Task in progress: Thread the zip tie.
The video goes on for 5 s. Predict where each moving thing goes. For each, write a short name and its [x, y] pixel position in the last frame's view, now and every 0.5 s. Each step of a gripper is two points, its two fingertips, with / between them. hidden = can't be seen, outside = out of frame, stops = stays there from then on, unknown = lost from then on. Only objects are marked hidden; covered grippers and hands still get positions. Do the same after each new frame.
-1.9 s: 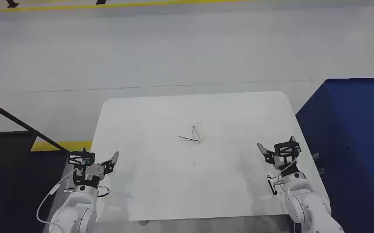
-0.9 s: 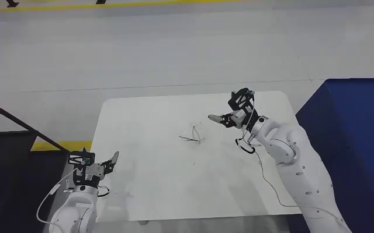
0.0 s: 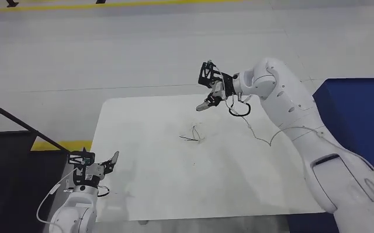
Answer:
robot's right gripper: [197, 112]/[203, 84] [189, 129]/[190, 99] [188, 133]/[189, 104] [188, 133]/[189, 104] [184, 139]/[185, 107] [196, 141]/[197, 115] [190, 137]/[190, 126] [190, 143]/[190, 136] [192, 145]/[192, 138] [192, 145]/[192, 139] [189, 142]/[189, 142]

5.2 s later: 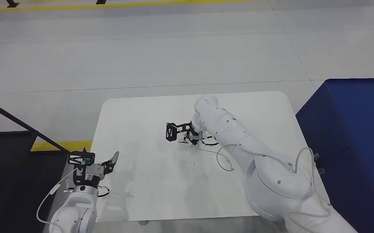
black zip tie: [188, 143] [188, 143] [188, 143] [188, 143] [188, 143] [188, 140] [177, 138] [165, 138] [163, 140] [175, 143] [181, 142]
robot's right gripper: [189, 143]/[189, 143] [189, 148]/[189, 142] [189, 148]/[189, 142] [189, 148]/[189, 142] [189, 145]/[189, 145] [188, 142]/[188, 142] [178, 135]/[178, 134] [168, 140]/[168, 140] [167, 145]/[167, 145] [172, 145]/[172, 145] [184, 142]/[184, 142]

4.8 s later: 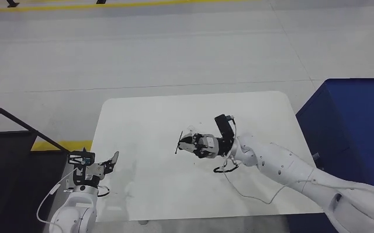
black zip tie: [179, 143] [183, 141] [185, 142] [181, 144] [175, 150] [169, 159] [165, 162] stops
robot's left gripper: [84, 148]/[121, 152] [87, 149]/[124, 154] [131, 169]/[138, 177] [149, 170]/[142, 174] [162, 167]/[154, 172] [167, 167]/[164, 169] [163, 165]/[160, 166] [155, 163]/[141, 164] [132, 154]/[112, 153] [127, 155]/[105, 154] [127, 155]/[105, 154]
robot's right gripper: [178, 145]/[178, 145] [184, 142]/[184, 142] [184, 144]/[184, 144] [179, 147]/[179, 147] [173, 152]/[173, 152] [168, 157]/[168, 157] [170, 146]/[170, 146] [180, 141]/[178, 129] [162, 140]/[176, 127] [153, 159]/[173, 147] [160, 158]/[190, 154]

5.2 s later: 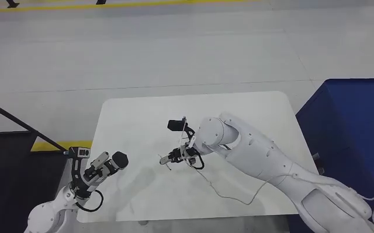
black zip tie: [165, 162] [165, 162] [165, 162] [165, 162] [164, 162] [161, 159] [153, 153] [151, 157] [162, 149] [182, 144] [195, 137]
robot's left gripper: [127, 155]/[105, 154] [127, 155]/[105, 154] [127, 155]/[105, 154] [127, 155]/[105, 154] [127, 155]/[105, 154] [127, 155]/[105, 154] [127, 155]/[105, 154] [127, 155]/[105, 154] [139, 156]/[114, 150] [153, 159]/[128, 151] [162, 162]/[142, 156]
robot's right gripper: [160, 162]/[189, 158] [159, 171]/[184, 149] [162, 171]/[171, 162] [164, 169]/[168, 165] [165, 168]/[168, 166] [163, 163]/[163, 163] [154, 157]/[154, 157] [156, 163]/[156, 163] [162, 155]/[162, 155] [186, 150]/[186, 150] [188, 148]/[188, 148]

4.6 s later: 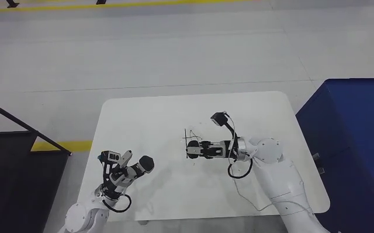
black zip tie: [186, 143] [197, 135] [198, 131] [189, 137] [184, 140] [184, 140] [183, 141] [183, 142] [183, 143] [185, 146] [188, 150]
robot's left gripper: [153, 159]/[128, 151] [169, 164]/[152, 158] [177, 161]/[159, 159] [176, 152]/[171, 162] [177, 148]/[178, 151] [179, 150]/[180, 152] [179, 149]/[180, 152] [179, 151]/[182, 153] [184, 154]/[186, 156] [183, 154]/[183, 154] [181, 153]/[181, 153]
robot's right gripper: [186, 150]/[186, 150] [193, 146]/[193, 146] [198, 140]/[198, 140] [185, 142]/[185, 142] [182, 145]/[182, 145] [182, 146]/[182, 146] [182, 147]/[182, 147] [184, 146]/[184, 146] [183, 148]/[183, 147] [182, 149]/[182, 149] [188, 144]/[187, 143]

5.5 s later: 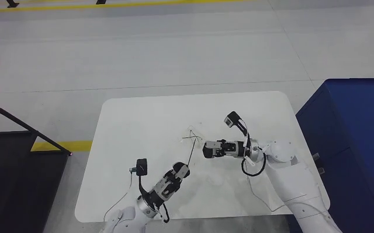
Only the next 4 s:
black zip tie: [191, 154] [202, 171] [206, 179] [205, 175] [204, 173] [207, 171] [209, 170] [212, 167] [214, 164]
robot's left gripper: [188, 165]/[188, 165] [196, 182]/[196, 182] [200, 187]/[200, 187] [199, 185]/[199, 185] [198, 183]/[198, 183] [198, 185]/[198, 185] [189, 179]/[187, 180] [183, 180]/[173, 181] [186, 181]/[175, 170]
robot's right gripper: [206, 144]/[203, 151] [206, 152]/[205, 164] [206, 167]/[204, 177] [200, 175]/[200, 178] [200, 177]/[200, 179] [199, 180]/[199, 181] [204, 173]/[204, 173] [206, 168]/[206, 168] [208, 168]/[208, 168]

